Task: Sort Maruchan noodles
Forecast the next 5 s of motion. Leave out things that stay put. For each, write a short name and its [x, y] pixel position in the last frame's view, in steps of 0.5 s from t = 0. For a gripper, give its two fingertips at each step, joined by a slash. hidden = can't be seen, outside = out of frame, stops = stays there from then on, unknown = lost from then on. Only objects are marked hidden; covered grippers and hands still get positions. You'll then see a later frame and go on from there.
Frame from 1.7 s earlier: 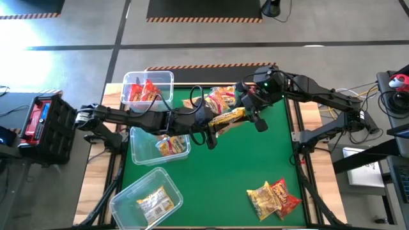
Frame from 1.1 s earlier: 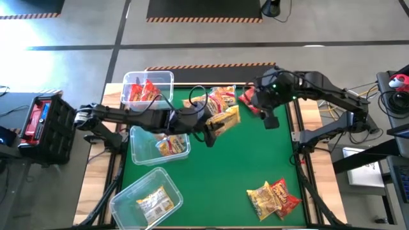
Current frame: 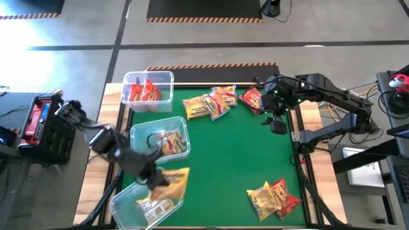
yellow noodle packet: [170, 185] [147, 195] [125, 204] [127, 201] [129, 199] [129, 193] [128, 189] stops
clear plastic bin: [146, 199] [146, 199] [146, 199] [144, 198] [142, 197] [140, 195] stops
yellow packet with white label: [155, 204] [155, 204] [155, 204] [154, 203] [152, 201] [150, 199] stops
robot's left gripper: [167, 181]/[170, 183] [128, 200]/[133, 202] [122, 199]/[126, 202] [126, 198]/[129, 201] [126, 197]/[131, 203] [127, 189]/[134, 195] [159, 151]/[164, 157] [172, 137]/[179, 143] [187, 133]/[194, 138] [191, 134]/[199, 139] [193, 138]/[200, 143]
robot's right gripper: [261, 125]/[259, 116] [258, 123]/[257, 115] [258, 112]/[261, 104] [258, 112]/[260, 104] [258, 112]/[260, 104] [258, 112]/[260, 104] [258, 112]/[260, 104] [258, 112]/[260, 104] [251, 108]/[253, 100] [245, 103]/[248, 94] [242, 102]/[245, 94]

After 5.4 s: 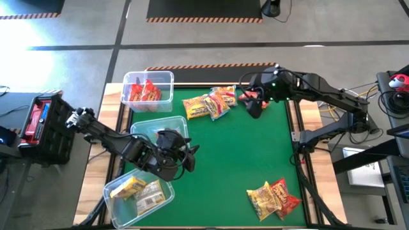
yellow noodle packet: [264, 201] [264, 201] [264, 201] [264, 201] [263, 201] [259, 206] [255, 213] [254, 217] [254, 217] [245, 201] [229, 173]
robot's left gripper: [192, 139]/[199, 145] [192, 138]/[199, 144] [191, 144]/[198, 152] [189, 152]/[195, 160] [194, 161]/[200, 169] [197, 165]/[202, 173] stops
robot's right gripper: [242, 100]/[246, 92] [257, 120]/[260, 113] [266, 158]/[270, 151] [265, 188]/[268, 182] [264, 189]/[267, 183] [265, 197]/[267, 192] [261, 201]/[263, 196] [263, 211]/[262, 204] [260, 224]/[258, 218] [250, 210]/[249, 203] [227, 171]/[228, 164]

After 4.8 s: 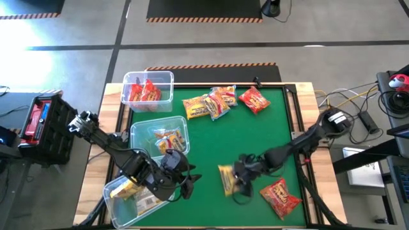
yellow noodle packet: [232, 180] [226, 164] [228, 165] [231, 166] [233, 165] [236, 166] [236, 166] [234, 165] [232, 165] stops
robot's left gripper: [196, 167]/[202, 175] [200, 164]/[206, 171] [206, 174]/[212, 179] [212, 182]/[219, 184] [215, 179]/[223, 181] [216, 177]/[223, 179] [218, 176]/[225, 178] [220, 175]/[227, 177] [219, 170]/[226, 173] [210, 168]/[217, 170] [215, 164]/[222, 166]
robot's right gripper: [235, 183]/[235, 176] [225, 169]/[226, 163] [231, 160]/[232, 153] [235, 161]/[236, 154] [241, 164]/[242, 158] [239, 165]/[240, 158] [244, 170]/[245, 163] [241, 171]/[242, 165] stops

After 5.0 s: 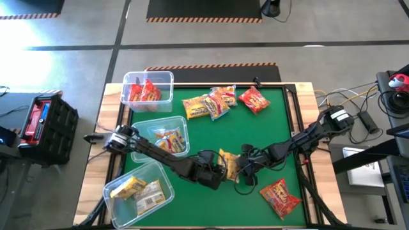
yellow noodle packet: [230, 165] [229, 167] [229, 167] [229, 169] [229, 169] [223, 168] [203, 174] [174, 186] [145, 198] [128, 205] [130, 206]
robot's left gripper: [215, 164]/[222, 166] [221, 167]/[228, 169] [226, 169]/[233, 171] [228, 170]/[232, 172] [228, 171]/[232, 173] [219, 166]/[222, 169] [193, 174]/[196, 178] [146, 196]/[149, 199] [122, 197]/[126, 201] [132, 203]/[135, 206] [120, 203]/[127, 208]
robot's right gripper: [242, 170]/[242, 164] [241, 171]/[240, 164] [240, 171]/[240, 164] [241, 171]/[241, 164] [244, 173]/[244, 166] [252, 186]/[251, 179] [251, 183]/[251, 177] [248, 181]/[249, 175] [245, 183]/[246, 177] stops

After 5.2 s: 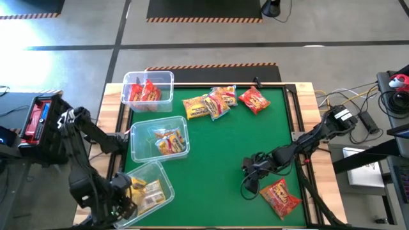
red noodle packet: [281, 199] [281, 199] [281, 199] [279, 197] [240, 162] [232, 157] stops
robot's left gripper: [121, 200]/[128, 206] [150, 178]/[156, 182] [163, 173]/[169, 179] [166, 169]/[172, 175] [170, 163]/[176, 169] [179, 154]/[185, 159] [202, 160]/[208, 164] [216, 158]/[223, 162] [223, 157]/[230, 161] [231, 158]/[238, 159] [227, 159]/[234, 159]
robot's right gripper: [243, 182]/[245, 176] [258, 200]/[259, 195] [282, 212]/[284, 207] [282, 202]/[284, 196] [245, 171]/[247, 166] [236, 168]/[237, 163] [243, 165]/[244, 159] [239, 154]/[241, 147] [237, 153]/[239, 146] [243, 143]/[246, 137] [244, 136]/[247, 130]

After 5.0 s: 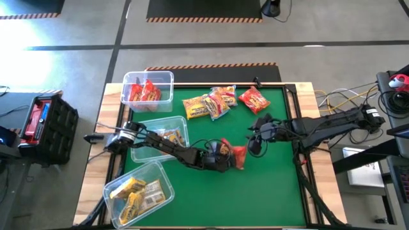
robot's right gripper: [244, 136]/[247, 130] [242, 140]/[245, 135] [238, 153]/[238, 149] [235, 154]/[236, 150] [234, 156]/[234, 151] [232, 156]/[233, 150] [233, 160]/[233, 155] stops

